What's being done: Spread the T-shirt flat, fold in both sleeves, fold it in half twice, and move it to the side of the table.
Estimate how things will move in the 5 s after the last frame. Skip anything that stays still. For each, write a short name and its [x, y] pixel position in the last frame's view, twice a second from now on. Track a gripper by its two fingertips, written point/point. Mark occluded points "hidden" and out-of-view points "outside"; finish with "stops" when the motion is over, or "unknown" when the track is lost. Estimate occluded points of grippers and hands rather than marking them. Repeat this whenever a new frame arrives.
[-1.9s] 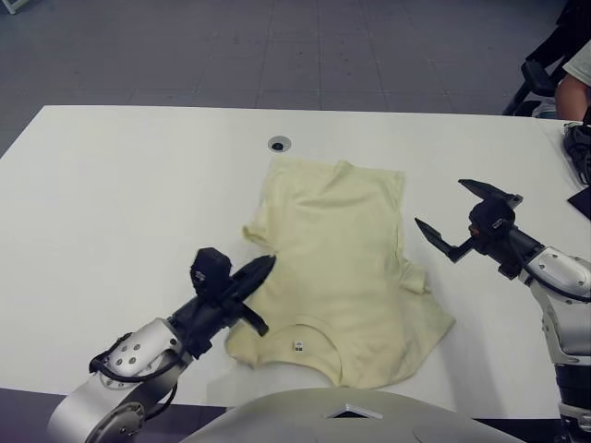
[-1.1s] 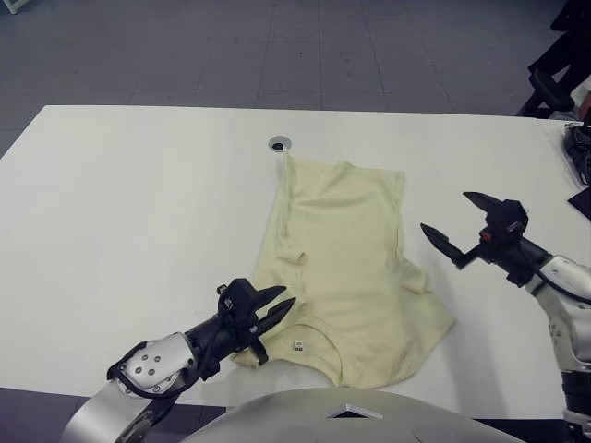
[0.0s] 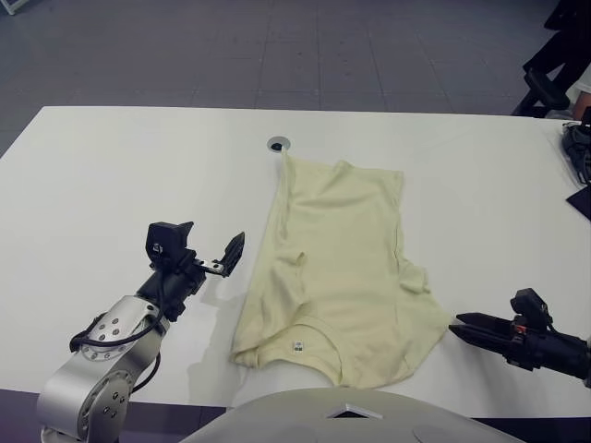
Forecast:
pale yellow T-shirt: [338, 275] [337, 275] [332, 275] [329, 275] [329, 275] [329, 276] [330, 280] [331, 284] stops
left gripper: [193, 221]/[244, 232] [198, 222]/[248, 234] [201, 227]/[250, 240] [201, 231]/[248, 248] [199, 239]/[236, 279] [226, 281]/[240, 329] [233, 302]/[238, 348] [241, 323]/[236, 366] [262, 338]/[253, 377] [256, 356]/[252, 365] [249, 354]/[248, 358]
right gripper: [456, 316]/[449, 326] [450, 321]/[444, 324] [411, 308]/[407, 312] [393, 286]/[387, 294] [446, 245]/[425, 271] [446, 275]/[427, 325] [438, 300]/[427, 347] [429, 324]/[426, 370] [426, 331]/[424, 369] [405, 356]/[411, 372] [400, 362]/[405, 373]

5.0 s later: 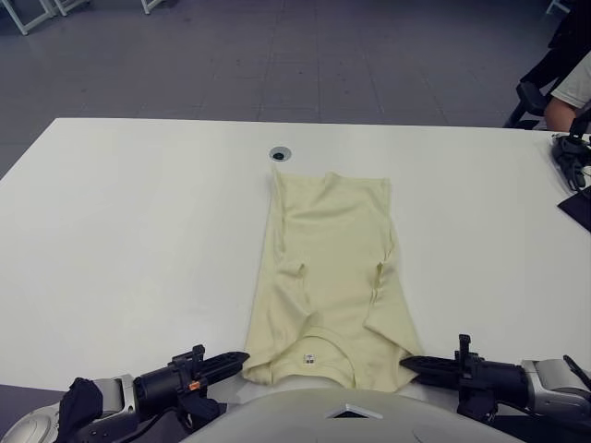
pale yellow T-shirt: [331, 286] [331, 286] [331, 286] [327, 285] [320, 261] [315, 277] [309, 292] [300, 305] [298, 307] [297, 298] [295, 286]
left gripper: [249, 354]/[248, 358] [250, 353]/[249, 357] [251, 351]/[249, 354] [235, 337]/[233, 341] [204, 304]/[205, 310] [196, 289]/[198, 295] [197, 280]/[200, 286] [234, 294]/[239, 302] [230, 284]/[233, 288] [222, 267]/[224, 270] [215, 251]/[217, 254]
right gripper: [400, 362]/[405, 373] [412, 343]/[418, 366] [414, 344]/[419, 357] [415, 336]/[416, 341] [430, 296]/[431, 307] [432, 263]/[430, 276] [427, 242]/[423, 256] [392, 266]/[390, 283] [366, 256]/[363, 268] [361, 238]/[357, 247] [361, 220]/[357, 228]

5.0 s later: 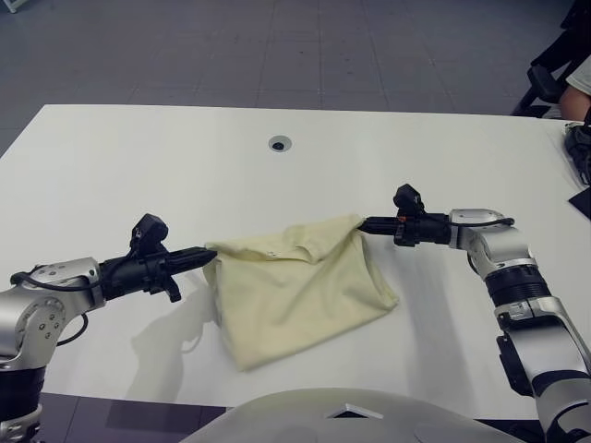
pale yellow T-shirt: [295, 286] [295, 269] [295, 269] [365, 244] [365, 279] [331, 270] [322, 264] stops
left gripper: [215, 251]/[217, 254] [192, 206]/[204, 208] [154, 140]/[187, 141] [153, 113]/[202, 114] [168, 116]/[219, 117] [177, 119]/[228, 121] [173, 152]/[220, 179] [244, 271]/[245, 329] [254, 291]/[249, 334] [263, 304]/[260, 324] [267, 318]/[264, 325]
right gripper: [361, 220]/[357, 228] [356, 210]/[353, 221] [329, 204]/[324, 235] [395, 185]/[391, 228] [345, 235]/[352, 284] [304, 226]/[306, 275] [338, 174]/[323, 233] [389, 269]/[385, 320] [375, 311]/[380, 354] [366, 310]/[370, 347] [364, 319]/[370, 341]

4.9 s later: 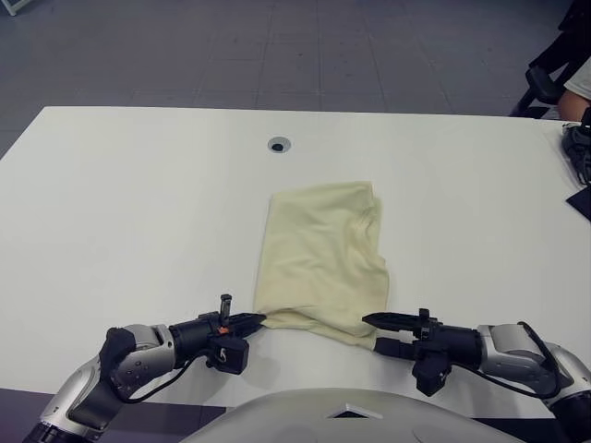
pale yellow T-shirt: [322, 264] [321, 265] [312, 277] [303, 306] [289, 317] [285, 318] [284, 318] [371, 289] [458, 259] [479, 262] [481, 266]
left gripper: [266, 317]/[263, 324] [270, 322]/[268, 329] [251, 321]/[255, 329] [227, 306]/[232, 315] [216, 298]/[222, 304] [196, 252]/[216, 263] [174, 195]/[211, 214] [178, 197]/[220, 216] [182, 199]/[229, 217] [187, 196]/[235, 214] [154, 141]/[215, 144]
right gripper: [362, 318]/[368, 343] [370, 322]/[374, 331] [398, 312]/[401, 322] [379, 268]/[384, 277] [351, 243]/[350, 250] [326, 245]/[324, 271] [301, 253]/[301, 302] [406, 257]/[378, 283] [510, 260]/[456, 265] [543, 234]/[478, 231] [489, 152]/[425, 154]

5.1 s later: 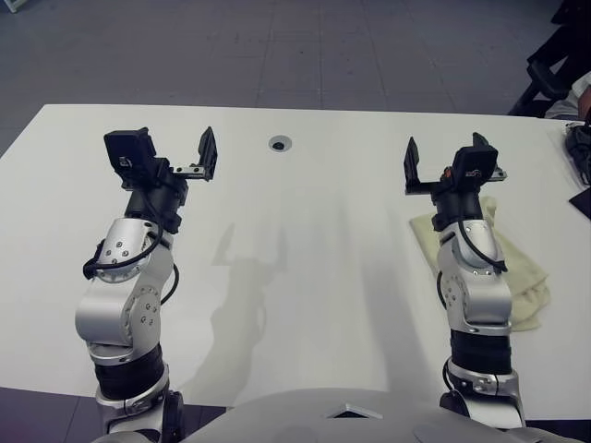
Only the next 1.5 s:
left gripper: [146, 127]/[210, 126] [161, 124]/[225, 125] [162, 126]/[226, 124] [166, 126]/[230, 126]
right gripper: [475, 133]/[412, 137] [450, 143]/[390, 149] [444, 136]/[381, 145] [438, 134]/[374, 146]

